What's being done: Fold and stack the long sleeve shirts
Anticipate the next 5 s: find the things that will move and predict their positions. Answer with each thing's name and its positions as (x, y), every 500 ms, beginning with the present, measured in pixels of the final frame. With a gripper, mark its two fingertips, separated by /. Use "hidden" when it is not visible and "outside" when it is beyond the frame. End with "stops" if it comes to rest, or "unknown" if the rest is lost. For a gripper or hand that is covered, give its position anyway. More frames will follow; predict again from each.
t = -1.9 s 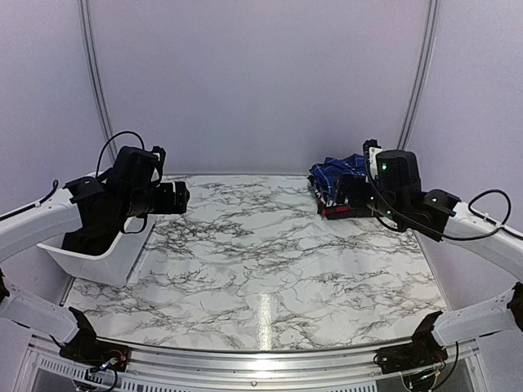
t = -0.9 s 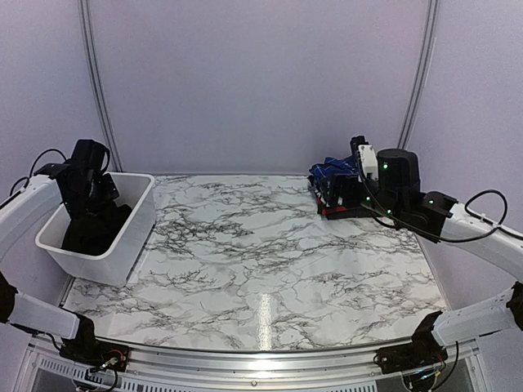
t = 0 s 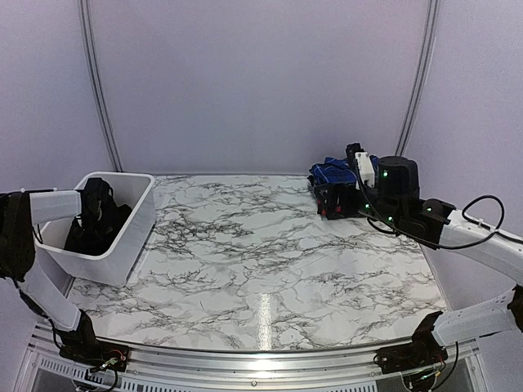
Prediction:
black long sleeve shirt: (96, 231) (107, 204) (179, 158) (230, 176) (231, 224) (232, 246) (234, 247) (240, 238) (226, 213) (231, 218) (254, 239)
robot's left gripper: (93, 243)/(97, 240) (103, 167)/(103, 166) (160, 77)/(160, 77) (236, 96)/(236, 96) (262, 197)/(284, 201) (176, 224)/(201, 220) (135, 261)/(166, 253) (168, 195)/(168, 195) (144, 86)/(144, 86) (169, 84)/(169, 84) (219, 117)/(219, 117)
robot's right gripper: (316, 189)/(344, 186) (319, 185)/(348, 182) (322, 169)/(352, 167) (331, 160)/(362, 160) (327, 169)/(358, 167) (285, 223)/(309, 211) (258, 260)/(276, 245) (272, 253)/(272, 253) (275, 203)/(275, 203) (307, 228)/(307, 228) (330, 249)/(334, 248)

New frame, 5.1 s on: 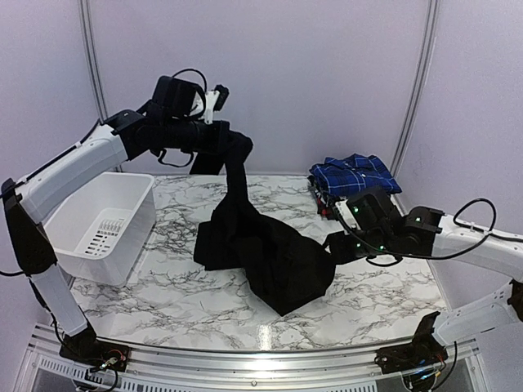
black long sleeve shirt: (261, 245) (261, 254) (267, 266) (267, 264) stops
robot's left gripper: (235, 140)/(235, 140) (257, 181)/(257, 181) (247, 245)/(272, 253) (210, 248)/(231, 249) (217, 251)/(237, 250) (231, 261)/(248, 260) (233, 262)/(250, 259) (241, 265)/(255, 262) (241, 267)/(255, 262) (246, 264)/(261, 255) (254, 263)/(263, 254)
robot's right gripper: (321, 250)/(335, 246) (272, 198)/(291, 192) (299, 218)/(320, 214) (252, 240)/(272, 231) (257, 246)/(269, 241) (255, 251)/(274, 241) (263, 251)/(274, 244) (273, 242)/(273, 242) (276, 233)/(276, 233) (280, 226)/(280, 226) (288, 221)/(288, 221)

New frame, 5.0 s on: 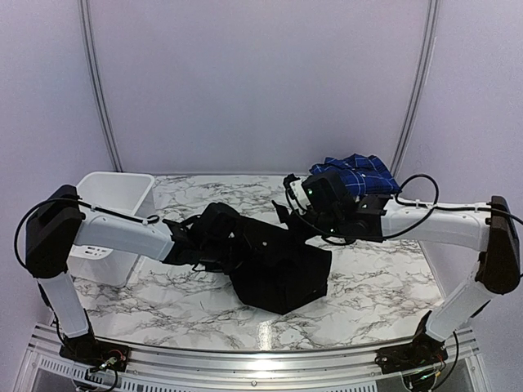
black long sleeve shirt: (270, 263) (269, 262) (266, 253) (259, 180) (261, 193) (274, 223) (285, 244) (287, 252) (288, 255) (287, 253) (284, 249)
robot's left gripper: (256, 260)/(263, 253) (257, 248)/(257, 248) (225, 215)/(225, 215) (122, 82)/(122, 82) (150, 85)/(150, 85) (279, 241)/(279, 241) (328, 255)/(329, 256) (261, 200)/(285, 207) (250, 186)/(282, 186) (254, 164)/(254, 164) (206, 138)/(206, 138)
robot's right gripper: (289, 221)/(289, 221) (298, 214)/(298, 214) (328, 184)/(328, 184) (393, 82)/(393, 82) (401, 65)/(401, 65) (343, 99)/(343, 99) (297, 102)/(297, 102) (265, 112)/(265, 112) (255, 128)/(255, 128) (259, 136)/(260, 137) (300, 209)/(317, 212)

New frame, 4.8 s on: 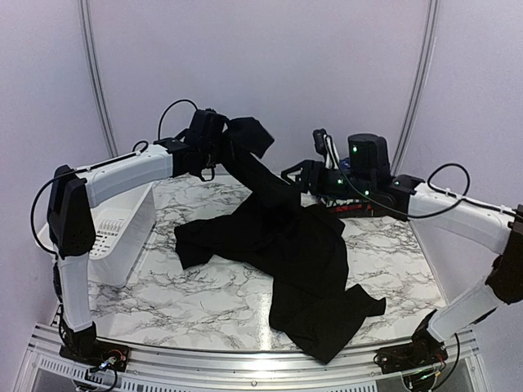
black long sleeve shirt: (286, 251) (281, 247) (276, 242) (261, 200) (250, 162) (268, 177) (278, 259) (279, 276) stops
robot's left gripper: (221, 149)/(221, 149) (200, 126)/(200, 126) (196, 116)/(196, 116) (135, 59)/(135, 59) (56, 26)/(56, 26) (82, 32)/(82, 32) (156, 170)/(156, 170) (150, 165)/(150, 165) (226, 223)/(226, 223) (222, 238)/(238, 243) (198, 243)/(224, 245)
robot's right gripper: (282, 175)/(295, 180) (332, 238)/(349, 242) (333, 243)/(338, 244) (339, 172)/(339, 172) (380, 79)/(380, 79) (366, 41)/(366, 41) (300, 185)/(300, 185) (292, 188)/(301, 185) (288, 183)/(305, 181) (274, 236)/(290, 231) (250, 268)/(264, 260)

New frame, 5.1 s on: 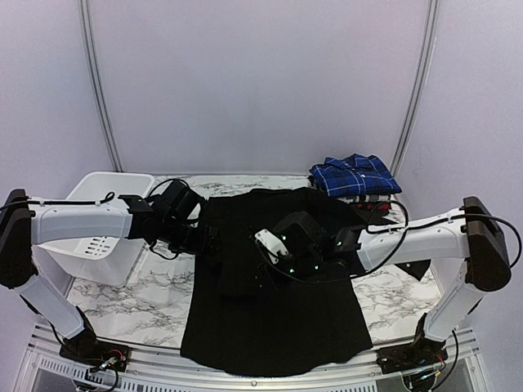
robot's left gripper: (196, 246)/(222, 248) (189, 248)/(214, 247) (202, 294)/(222, 300) (225, 296)/(233, 298) (235, 264)/(235, 264) (231, 234)/(231, 234) (229, 227)/(229, 227) (227, 227)/(227, 227) stops
robot's right gripper: (248, 282)/(262, 272) (255, 310)/(268, 296) (253, 302)/(266, 289) (261, 285)/(274, 272) (262, 287)/(275, 270) (257, 279)/(269, 262) (241, 264)/(253, 249) (241, 247)/(255, 234) (245, 241)/(259, 229) (240, 248)/(250, 238) (247, 239)/(247, 239)

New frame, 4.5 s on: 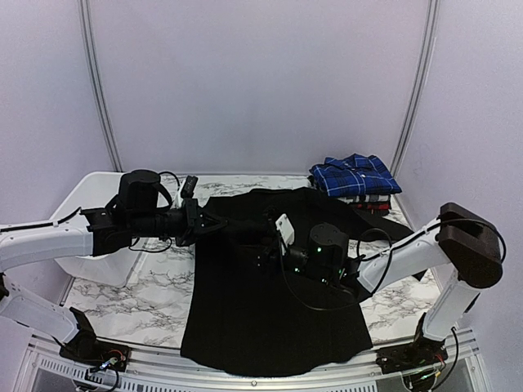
black long sleeve shirt: (281, 278) (284, 278) (287, 277) (290, 276) (291, 277) (291, 277) (292, 276) (294, 273) (299, 270) stops
robot's left gripper: (225, 224)/(225, 224) (225, 226)/(226, 225) (212, 233)/(223, 226) (188, 285)/(200, 284) (179, 331)/(190, 334) (181, 342)/(188, 344) (184, 348)/(184, 348) (199, 336)/(199, 336) (238, 336)/(238, 336) (255, 345)/(255, 345) (254, 344)/(257, 346)
robot's right gripper: (240, 248)/(250, 238) (247, 239)/(247, 239) (303, 194)/(303, 194) (325, 175)/(325, 175) (323, 185)/(323, 185) (323, 185)/(323, 185) (324, 182)/(324, 182) (326, 157)/(326, 157) (333, 136)/(333, 136) (340, 143)/(340, 143) (325, 128)/(325, 128)

